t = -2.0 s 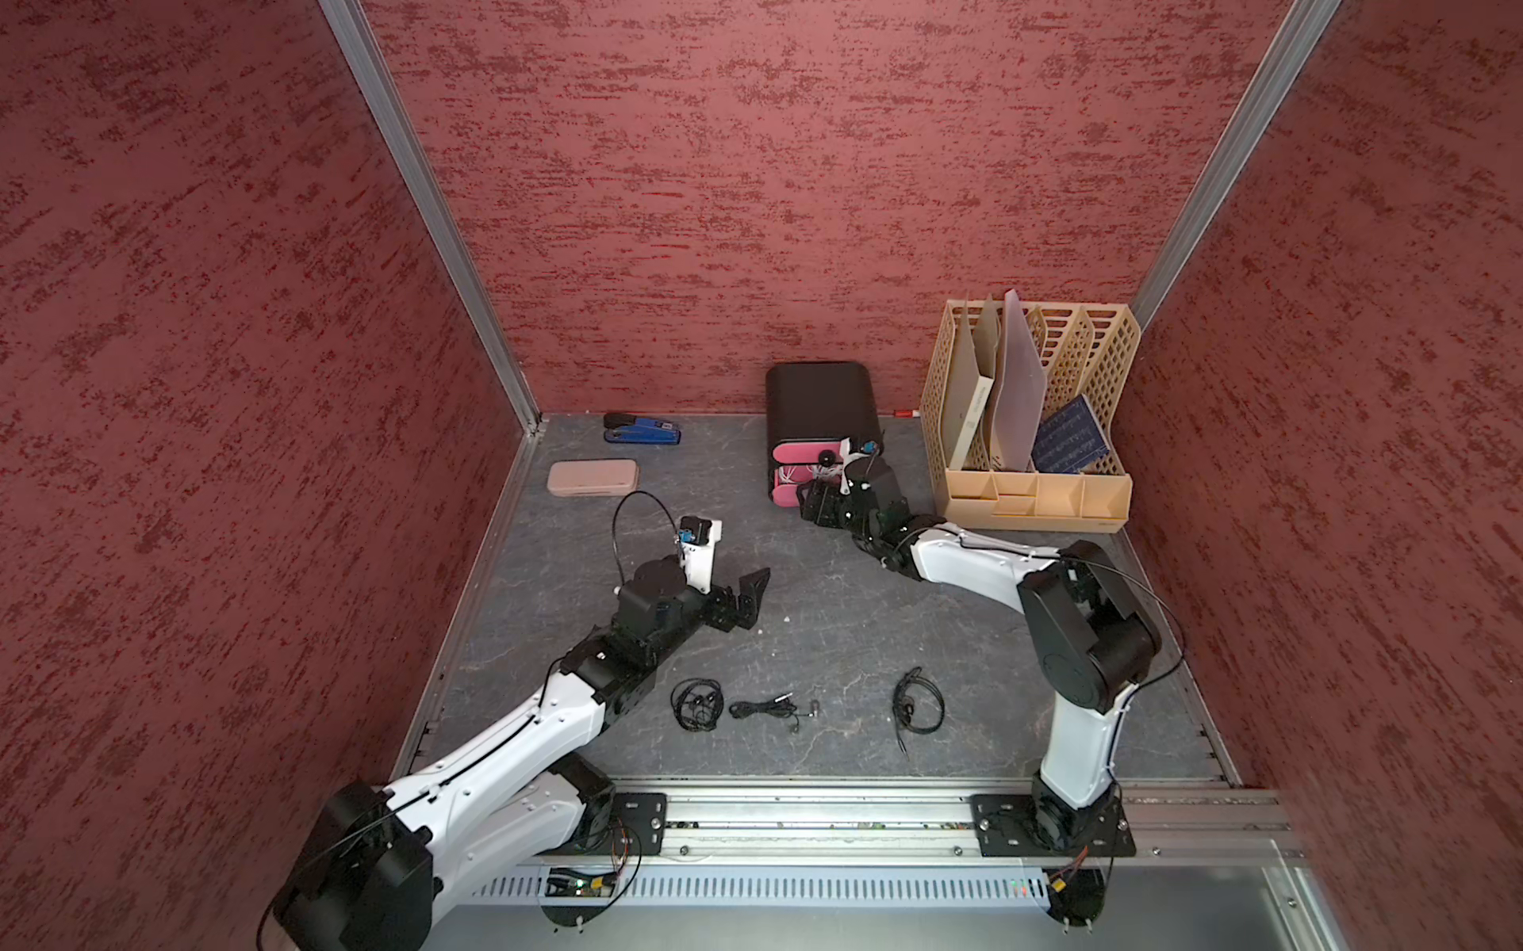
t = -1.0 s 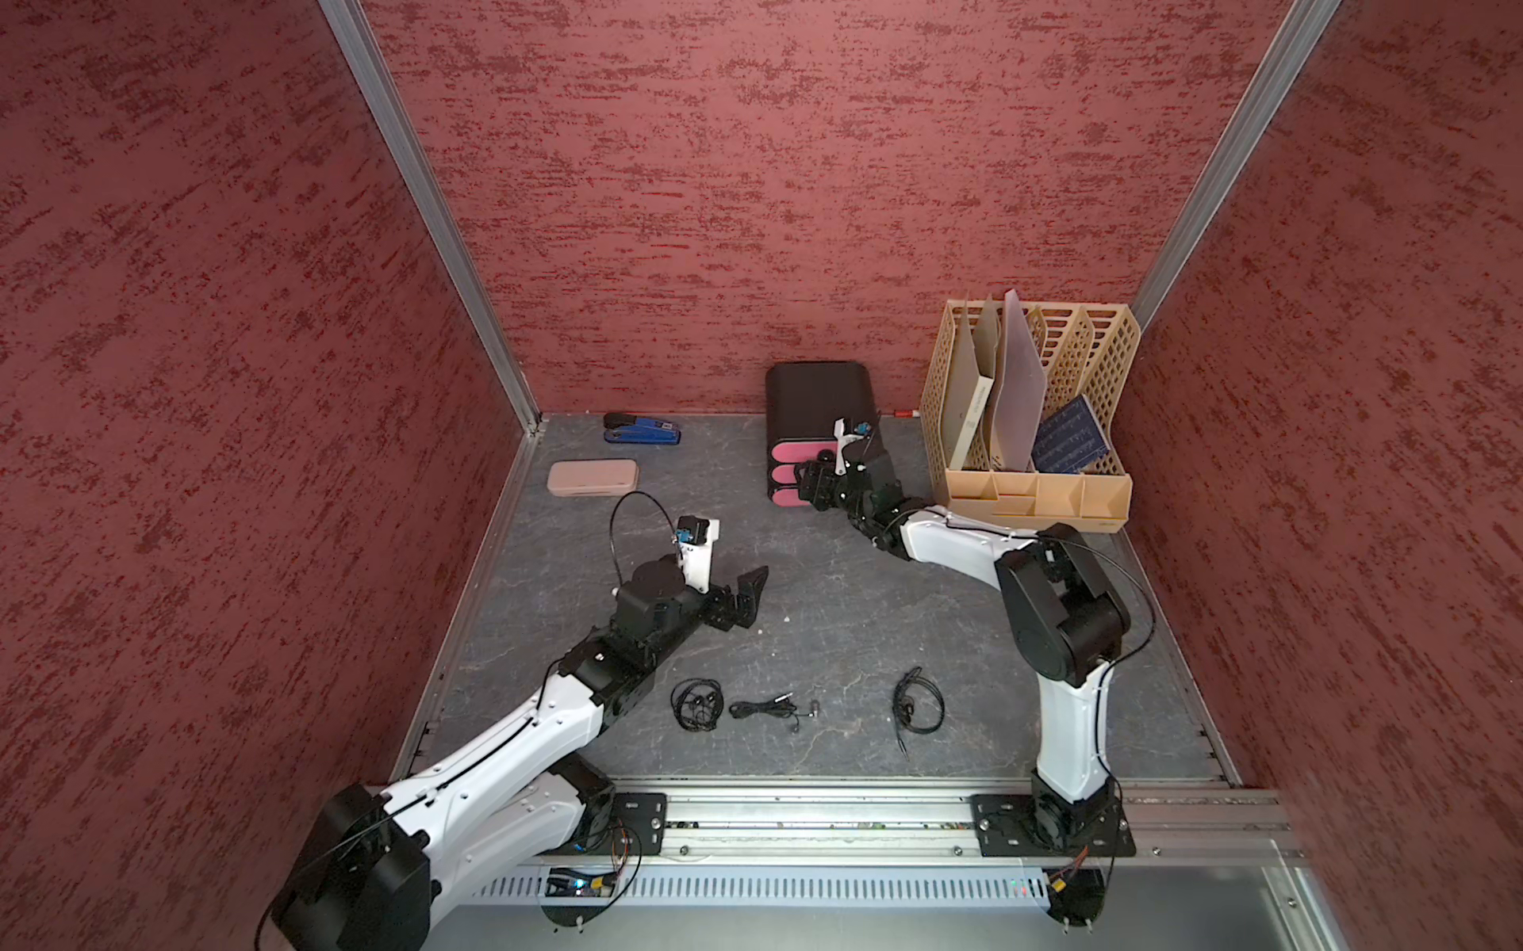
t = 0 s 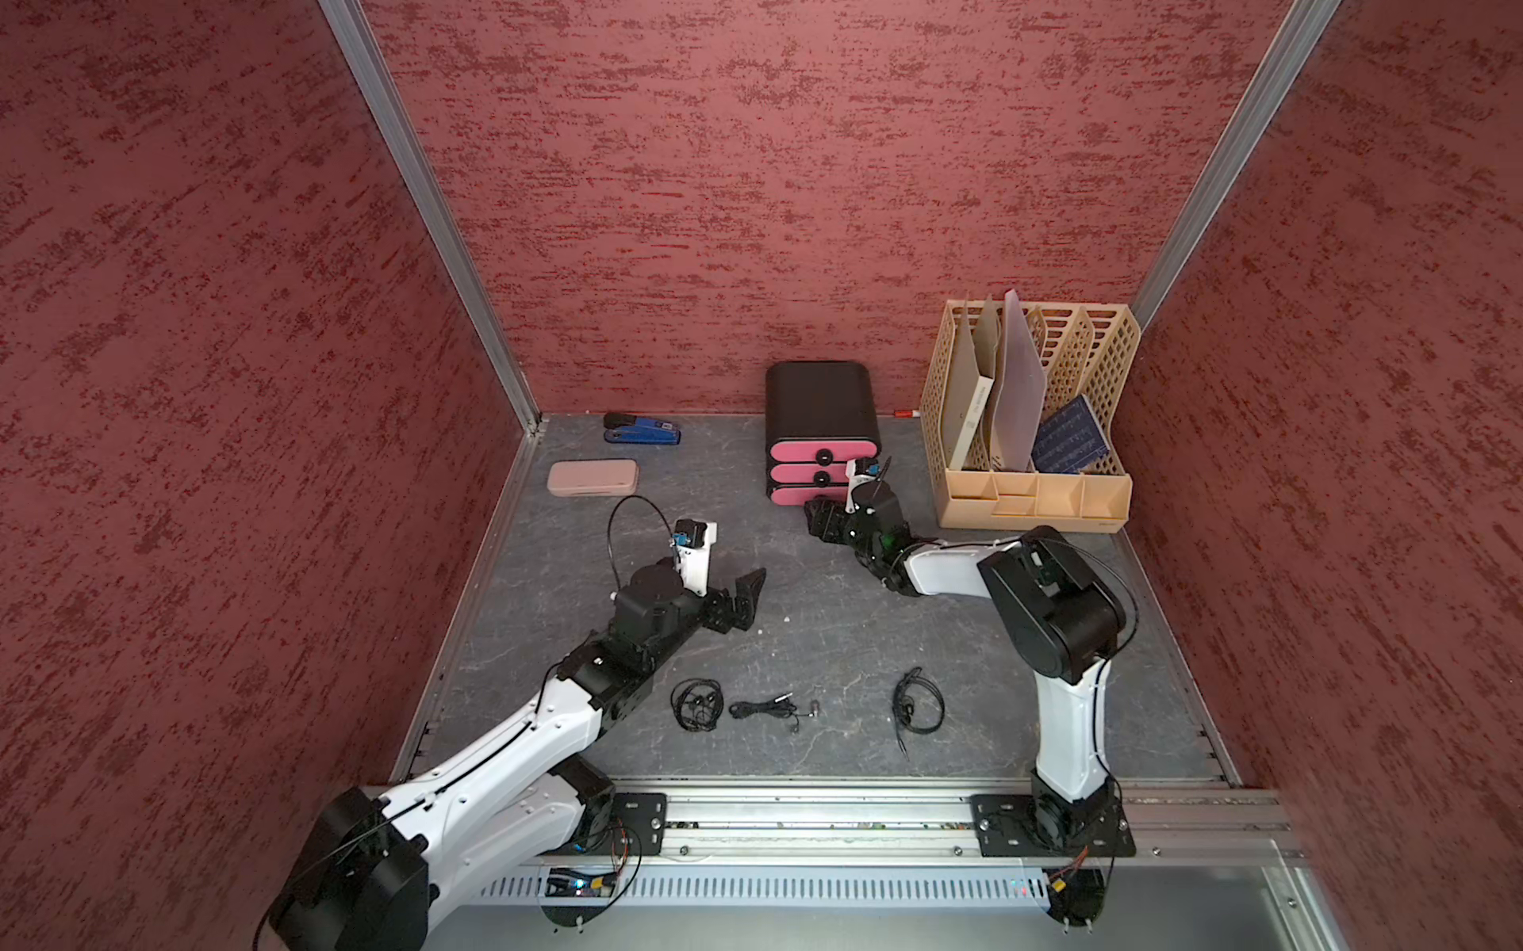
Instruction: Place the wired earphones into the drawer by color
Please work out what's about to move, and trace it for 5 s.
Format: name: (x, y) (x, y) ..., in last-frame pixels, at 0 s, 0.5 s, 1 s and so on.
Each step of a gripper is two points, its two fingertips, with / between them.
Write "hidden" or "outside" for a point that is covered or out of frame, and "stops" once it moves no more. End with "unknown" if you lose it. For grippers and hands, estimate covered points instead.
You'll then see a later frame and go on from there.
pink drawer with black knob: (816, 495) (816, 495) (816, 495) (816, 495) (816, 495) (824, 504) (829, 513) (833, 523) stops
robot's right gripper: (809, 503)/(840, 508) (811, 498)/(836, 507) (815, 494)/(834, 504) (817, 497)/(830, 504) (819, 499)/(831, 506) (825, 515)/(837, 522) (828, 540)/(840, 546) (832, 558)/(845, 564) (836, 568)/(849, 574) (839, 558)/(863, 567) (850, 565)/(892, 564)

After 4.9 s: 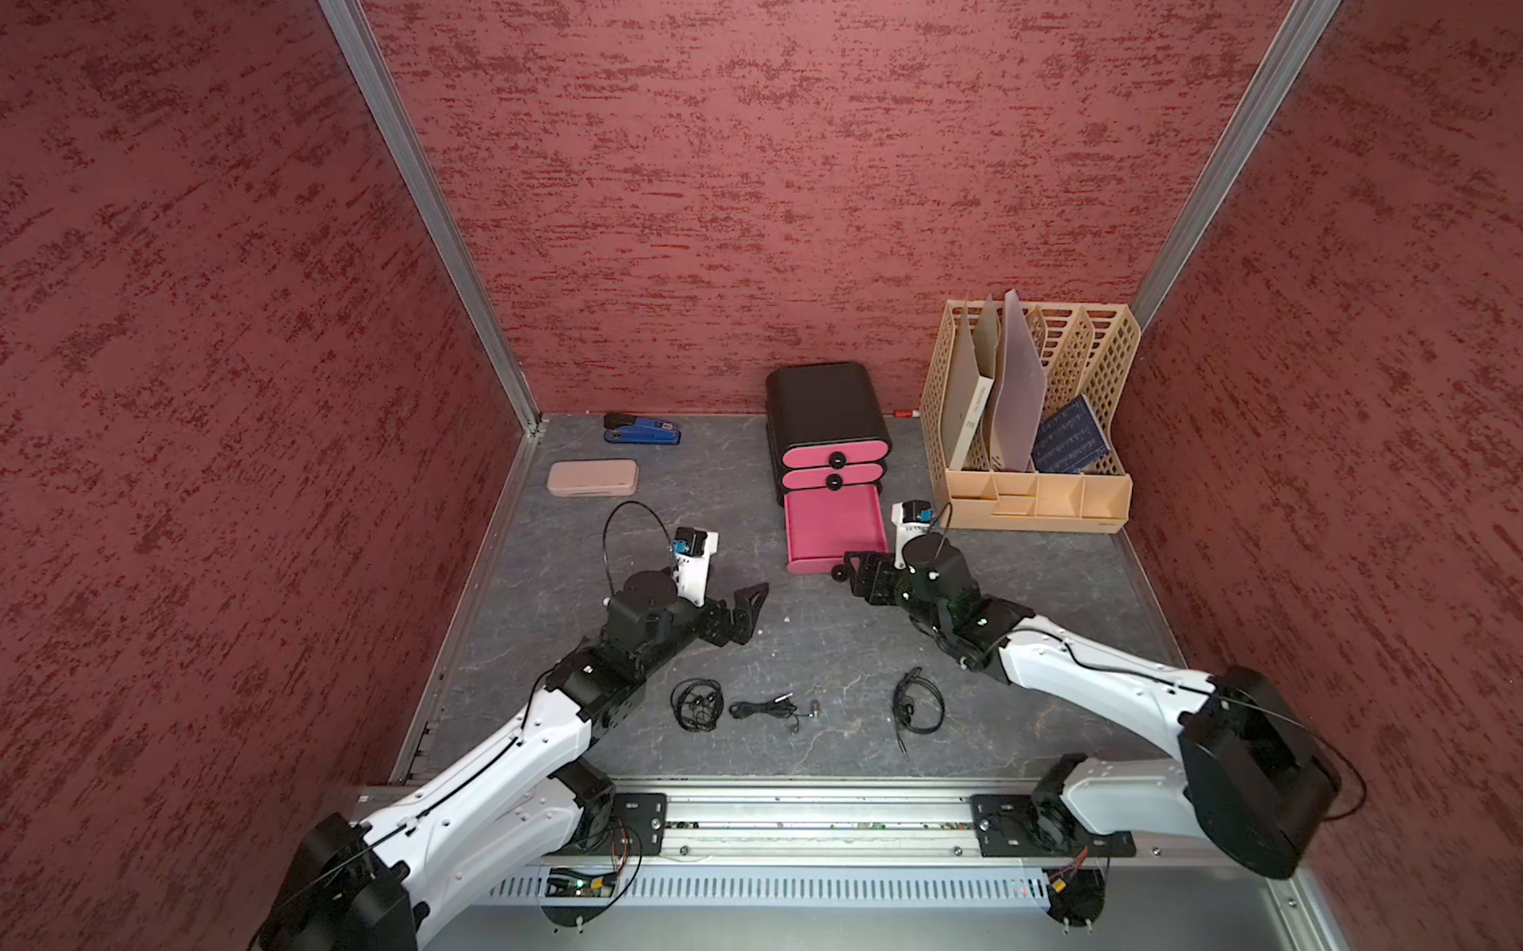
bundled black earphones: (771, 708) (771, 708) (771, 708) (771, 708) (771, 708) (771, 708) (771, 708) (774, 708) (777, 706) (783, 674) (795, 618)
robot's left gripper: (714, 569)/(767, 588) (759, 638)/(807, 663) (811, 670)/(862, 689) (778, 683)/(834, 708) (742, 677)/(792, 705) (746, 695)/(790, 722) (755, 712)/(790, 735) (761, 717)/(782, 730) (769, 718)/(777, 724) (793, 683)/(797, 685) (816, 599)/(820, 601)
robot's right gripper: (845, 558)/(882, 559) (876, 580)/(933, 575) (921, 581)/(983, 580) (923, 579)/(984, 577) (923, 579)/(984, 577) (922, 580)/(983, 577) (922, 580)/(983, 577) (922, 580)/(983, 577) (920, 580)/(982, 577) (913, 582)/(972, 579) (910, 584)/(970, 579)

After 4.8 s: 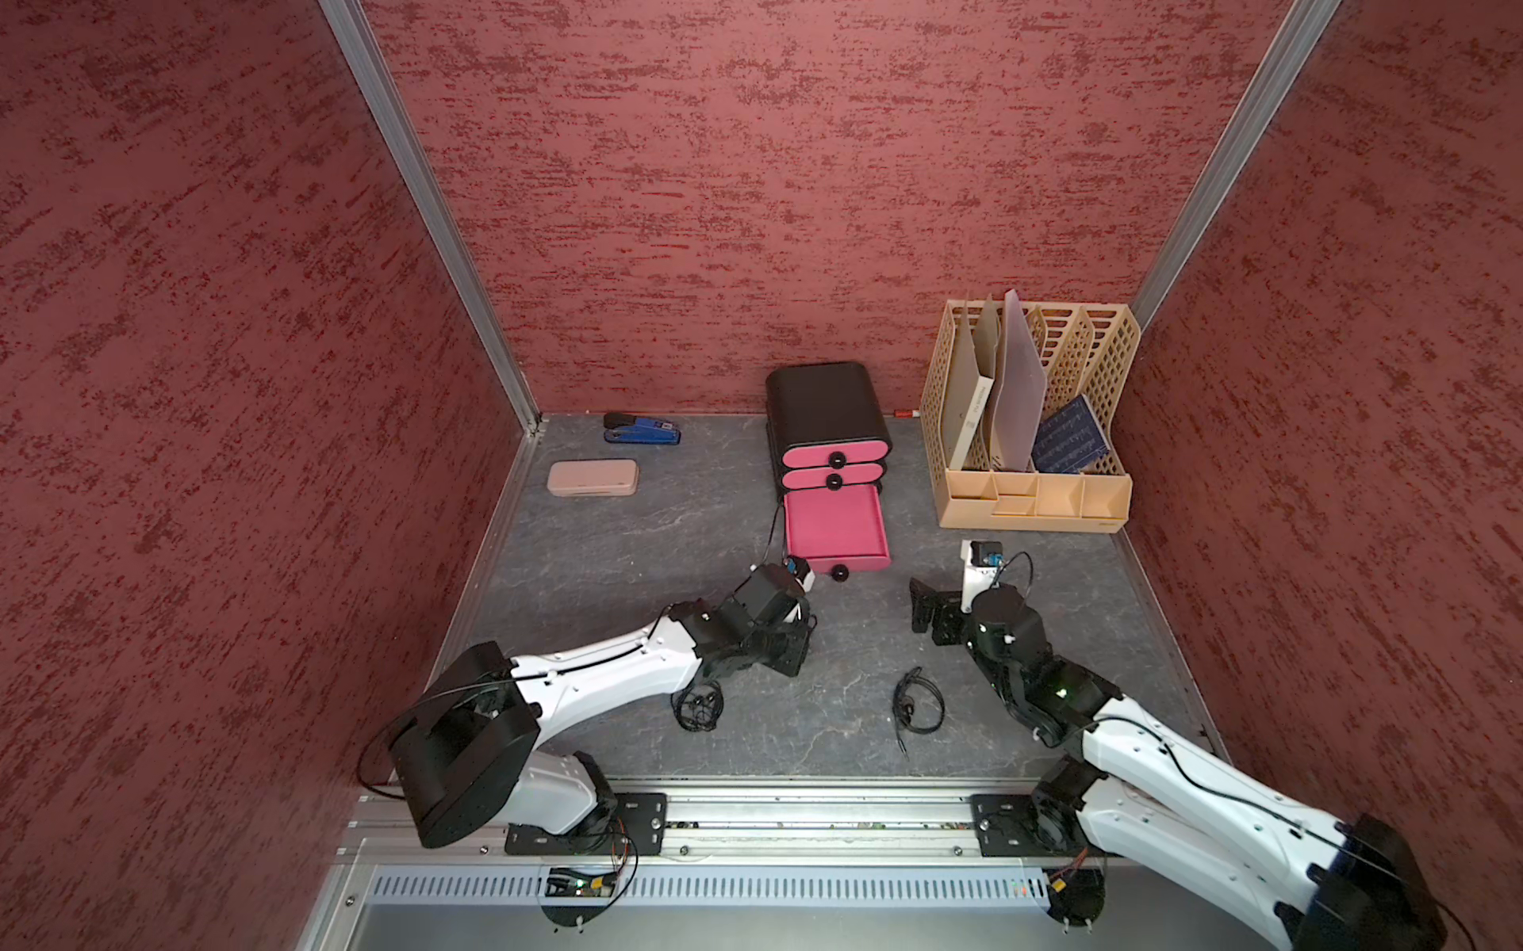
bundled black earphones: (788, 644) (805, 577) (815, 534) stops
robot's left gripper: (800, 640)/(804, 642) (813, 554)/(817, 555) (820, 530)/(824, 531) (814, 525)/(824, 527) (784, 522)/(818, 527) (723, 551)/(776, 566) (707, 596)/(759, 617) stops
robot's right gripper: (912, 583)/(971, 579) (908, 584)/(968, 579) (906, 586)/(965, 581) (905, 585)/(964, 580) (904, 589)/(963, 582) (892, 618)/(945, 616) (895, 667)/(939, 674) (884, 702)/(920, 703) (883, 698)/(911, 697) (891, 693)/(912, 692) (899, 694)/(906, 694)

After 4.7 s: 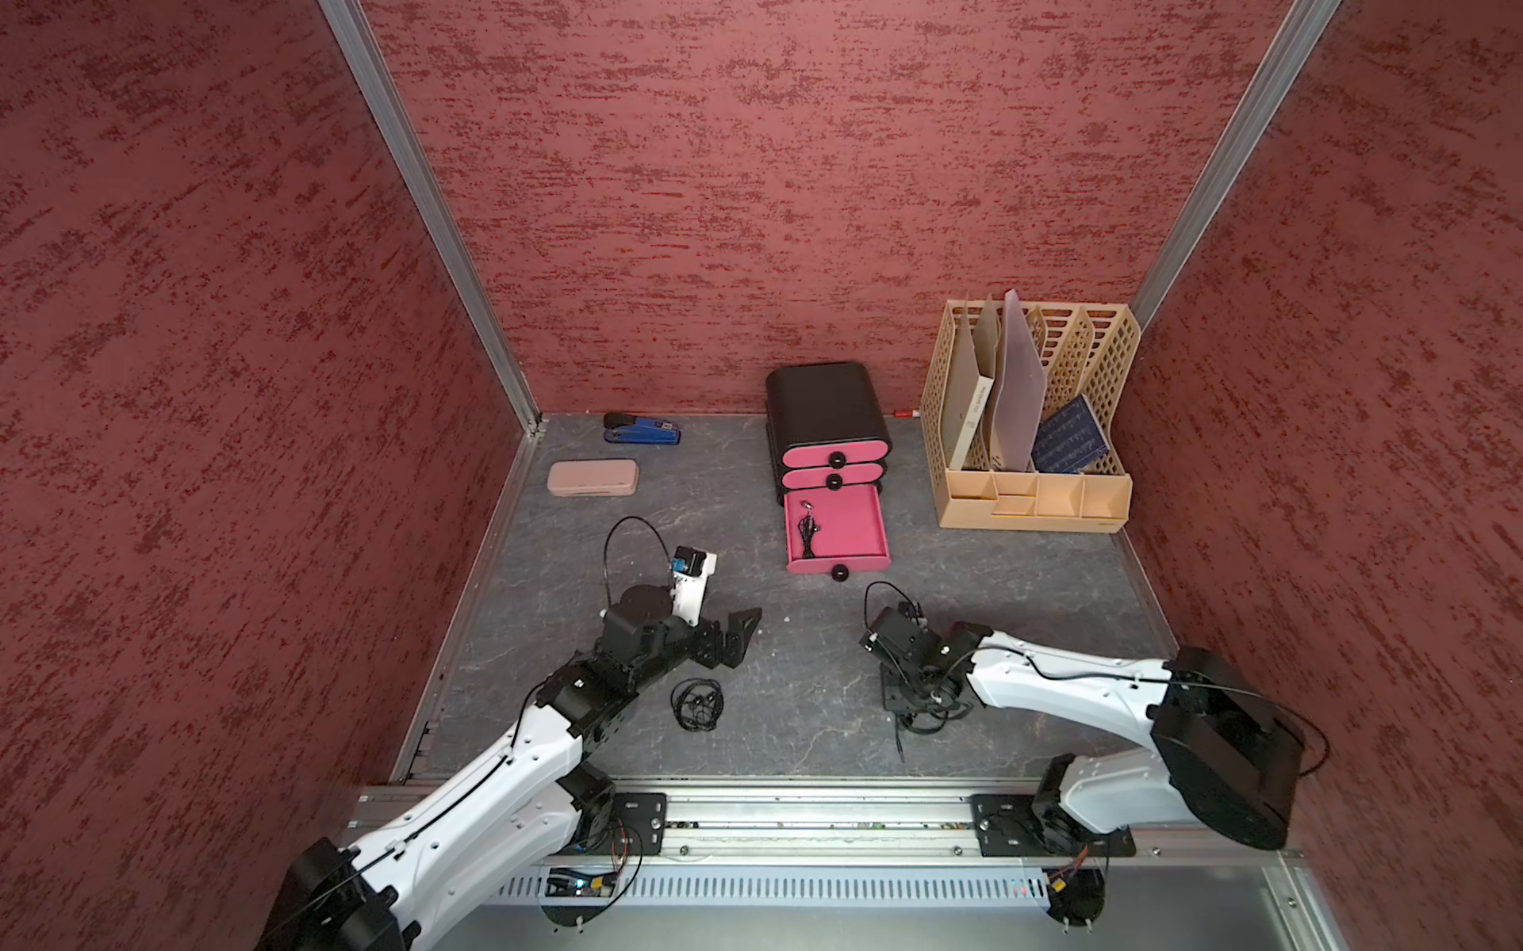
loosely looped black earphones: (916, 706) (906, 674) (896, 641) (885, 609) (872, 562) (857, 528) stops
robot's right gripper: (895, 694)/(910, 694) (901, 692)/(905, 692) (894, 654)/(897, 653) (875, 593)/(878, 592) (865, 548)/(868, 548) (849, 514)/(852, 514) (851, 510)/(853, 510) (851, 509)/(853, 509) (848, 503)/(857, 505) (844, 501)/(871, 507) (878, 529)/(913, 530)

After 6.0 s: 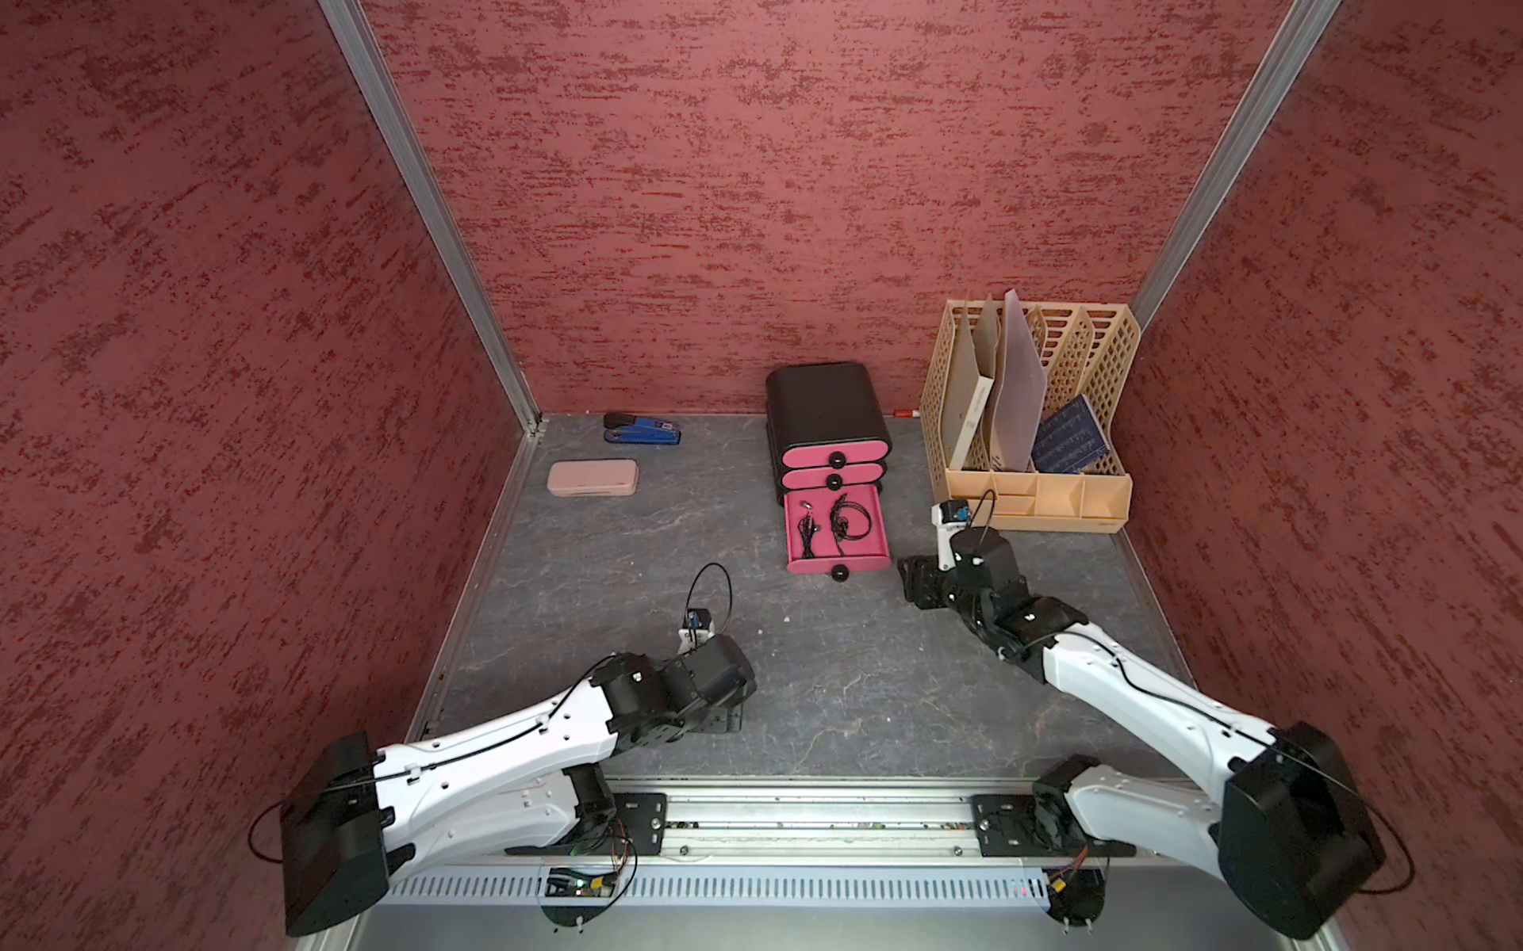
coiled black earphones: hidden hidden hidden hidden hidden (759, 621) (801, 570) (833, 533) (847, 525) stops
robot's left gripper: (681, 697)/(735, 700) (685, 709)/(724, 710) (704, 710)/(721, 711) (713, 710)/(714, 710) (719, 697)/(721, 697) (745, 639)/(746, 640) (798, 573)/(799, 573) (828, 533)/(830, 533) (847, 527)/(848, 527) (835, 527)/(857, 526) (789, 523)/(838, 521)

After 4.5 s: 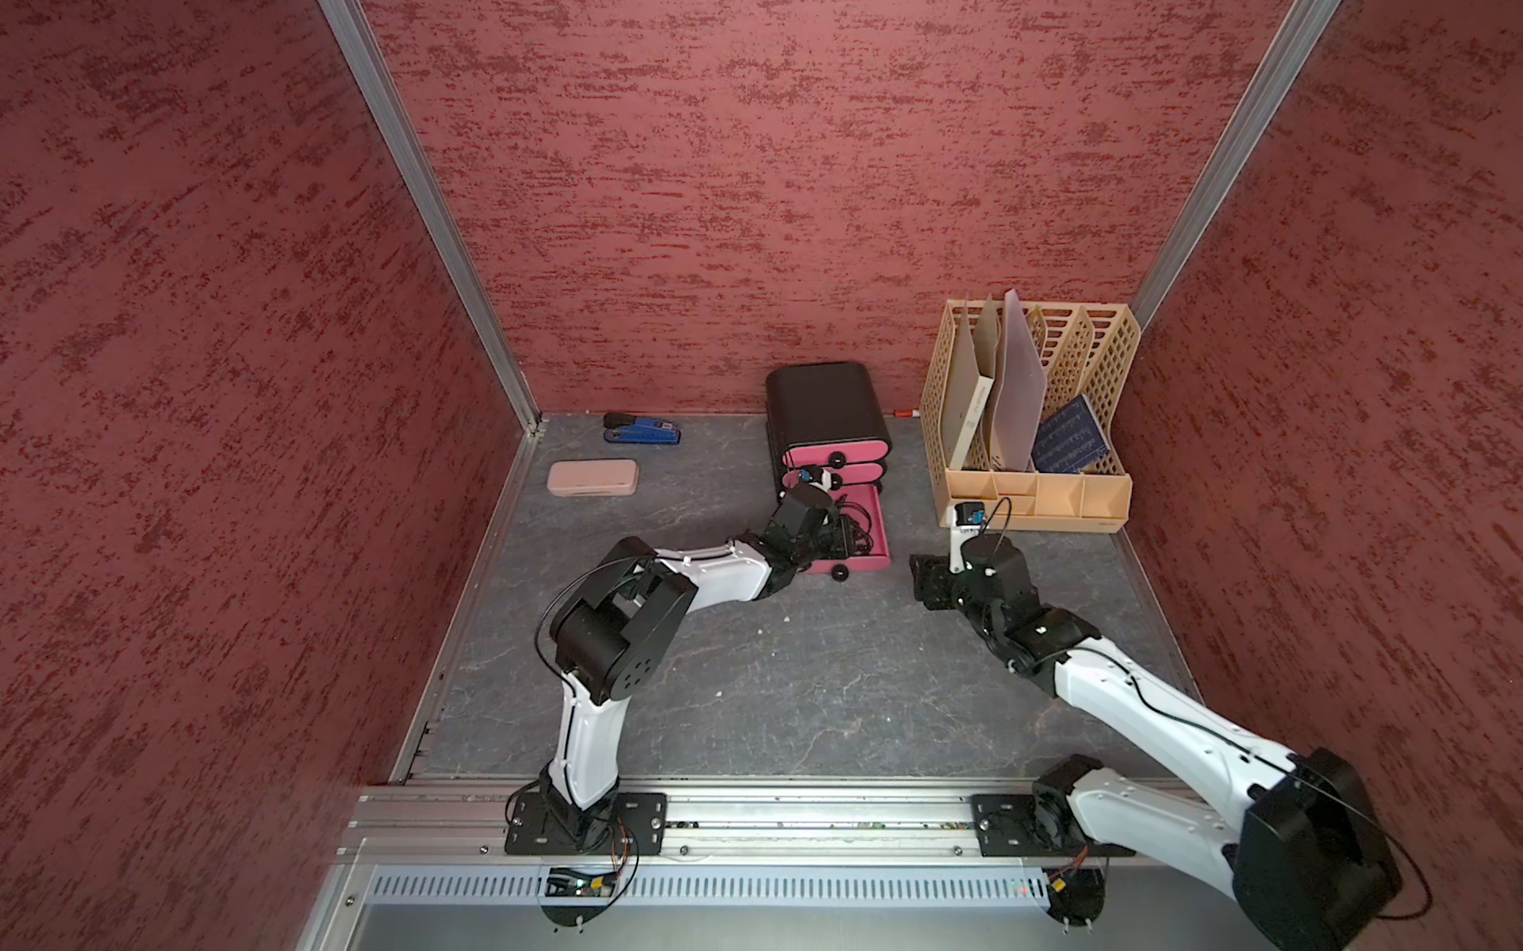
robot's left gripper: (835, 527)/(857, 526) (789, 523)/(838, 521) (739, 545)/(789, 558) (734, 569)/(782, 589) stops
robot's right gripper: (912, 559)/(950, 557) (904, 560)/(941, 557) (875, 572)/(908, 571) (854, 590)/(882, 595) (832, 590)/(857, 594) (831, 575)/(849, 577) (834, 570)/(849, 571) (833, 557)/(850, 559) (830, 541)/(847, 544) (830, 539)/(848, 541) (826, 519)/(844, 521)

